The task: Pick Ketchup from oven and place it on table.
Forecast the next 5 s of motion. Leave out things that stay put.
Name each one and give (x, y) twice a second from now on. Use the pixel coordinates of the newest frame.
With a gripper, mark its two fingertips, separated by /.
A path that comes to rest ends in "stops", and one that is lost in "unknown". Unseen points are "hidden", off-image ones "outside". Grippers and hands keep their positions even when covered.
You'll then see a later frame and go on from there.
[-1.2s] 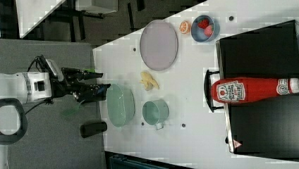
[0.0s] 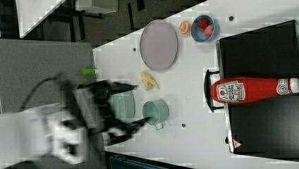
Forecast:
red ketchup bottle: (253, 89) (254, 89) (254, 90) (255, 90) (232, 82) (209, 74) (194, 75) (183, 81) (172, 86) (177, 86) (185, 86)
black robot gripper: (138, 87)/(151, 119) (166, 85)/(176, 114) (195, 84)/(201, 110) (223, 83)/(227, 106) (205, 78)/(210, 103) (185, 72)/(193, 100) (174, 76)/(183, 101) (168, 83)/(177, 104) (161, 91)/(171, 107) (167, 91)/(176, 105) (171, 91)/(181, 105)

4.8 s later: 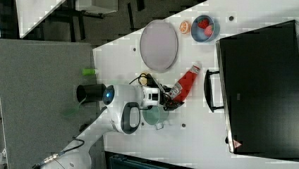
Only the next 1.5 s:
black robot gripper: (173, 90)/(183, 103) (169, 92)/(177, 107) (131, 81)/(143, 97) (108, 74)/(121, 91)

